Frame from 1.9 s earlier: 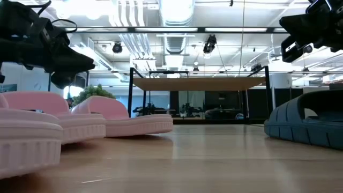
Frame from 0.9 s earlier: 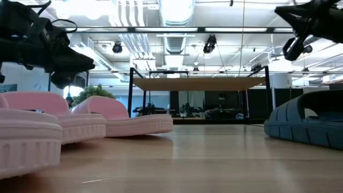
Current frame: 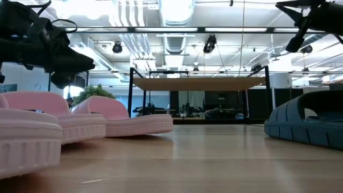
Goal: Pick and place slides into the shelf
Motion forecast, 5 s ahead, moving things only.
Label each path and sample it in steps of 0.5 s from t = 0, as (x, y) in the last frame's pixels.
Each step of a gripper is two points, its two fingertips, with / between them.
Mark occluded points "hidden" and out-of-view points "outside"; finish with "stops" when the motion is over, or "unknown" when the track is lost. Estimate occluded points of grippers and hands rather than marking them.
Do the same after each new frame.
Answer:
dark blue slide: (314, 122) (314, 122) (314, 122) (314, 122) (314, 122) (314, 122) (309, 122) (300, 113) (219, 29) (171, 34) (160, 64)
robot's right gripper: (274, 5)/(274, 5) (235, 1)/(235, 5) (250, 11)/(253, 18) (318, 13)/(313, 18) outside/(324, 63) (324, 108)/(309, 93) (297, 120)/(287, 106) (279, 109)/(278, 109) (212, 14)/(212, 14) (171, 38)/(171, 38) (165, 71)/(165, 71)

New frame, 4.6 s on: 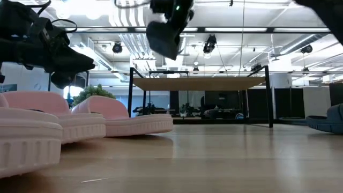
dark blue slide: (163, 39) (159, 70) (155, 70) stops
robot's right gripper: (168, 45)/(168, 45) (165, 70)/(165, 70) (162, 73)/(162, 72) (162, 70)/(165, 65) (197, 28)/(198, 28) (288, 27)/(277, 29) outside outside outside outside outside

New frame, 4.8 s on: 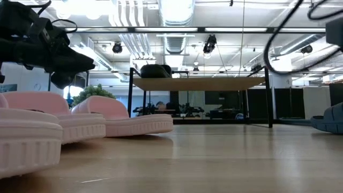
dark blue slide: (334, 120) (338, 120) (337, 118) (291, 41) (252, 38) (215, 54) (178, 70) stops
robot's left gripper: (90, 68)/(89, 65) (90, 68)/(89, 65) (90, 68)/(89, 65) (90, 68)/(89, 65) (90, 68)/(89, 65) (90, 68)/(89, 64) (90, 68)/(89, 65) (90, 68)/(89, 65) (91, 66)/(90, 63) (92, 31)/(91, 28) (67, 3)/outside
robot's right gripper: outside outside outside (264, 47)/(264, 46) (198, 48)/(198, 48) (181, 70)/(181, 70) (178, 80)/(178, 80) (177, 73)/(179, 70) (178, 48)/(181, 48) (187, 11)/(191, 18) (194, 17)/(197, 24)

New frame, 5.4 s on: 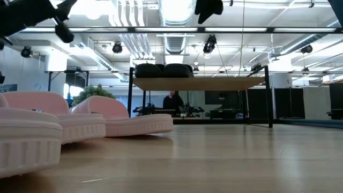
pink slide: (119, 120) (119, 120) (119, 120) (119, 120) (118, 119) (115, 119) (113, 119) (138, 101) (182, 72) (226, 43) (238, 58)
robot's left gripper: (82, 0)/outside (90, 28)/(90, 23) (69, 8)/outside (21, 12)/(15, 1) outside outside outside outside outside outside outside
robot's right gripper: (197, 15)/(200, 23) (207, 11)/(210, 22) (184, 42)/(192, 53) (147, 47)/(159, 63) (125, 53)/(138, 71) (73, 84)/(85, 102) (99, 97)/(112, 109) (105, 102)/(110, 107) (152, 55)/(152, 55) (217, 26)/(218, 26) (237, 49)/(237, 49)

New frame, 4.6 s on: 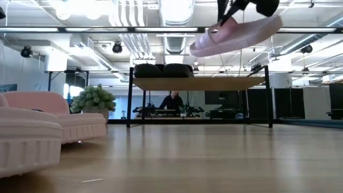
dark blue slide: (150, 71) (150, 71) (146, 71) (140, 72) (138, 72) stops
dark blue slide: (178, 71) (178, 71) (175, 71) (169, 71) (167, 72) stops
pink slide: (235, 37) (238, 63) (237, 68) (229, 65) (226, 68) (227, 69) (228, 70) stops
wooden shelf with black frame: (199, 94) (199, 94) (195, 94) (189, 94) (186, 94) stops
robot's left gripper: outside outside outside outside outside outside outside outside (14, 25)/(10, 19) outside outside
robot's right gripper: (221, 25)/(221, 26) (230, 53)/(230, 53) (230, 64)/(230, 64) (225, 61)/(225, 61) (221, 64)/(221, 64) (220, 66)/(221, 66) (219, 63)/(227, 65) (226, 56)/(235, 57) (212, 24)/(219, 27) (208, 5)/(218, 12) (125, 11)/(140, 26)

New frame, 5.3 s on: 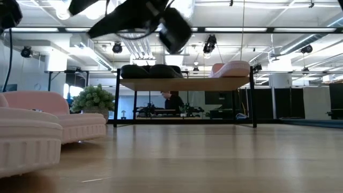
pink slide: (48, 120) (48, 120) (48, 121) (51, 121) (55, 121) (55, 121) (71, 121) (123, 78) (184, 36) (200, 33) (204, 42)
robot's left gripper: outside outside outside outside outside outside outside outside outside outside (44, 17)/(40, 12)
robot's right gripper: (72, 17)/(87, 36) (36, 66)/(46, 84) (4, 76)/(17, 93) (27, 65)/(43, 80) (41, 80)/(55, 93) (44, 94)/(55, 105) (57, 101)/(58, 101) (95, 49)/(96, 49) (168, 14)/(168, 14) (187, 25)/(187, 25) (197, 36)/(197, 36)

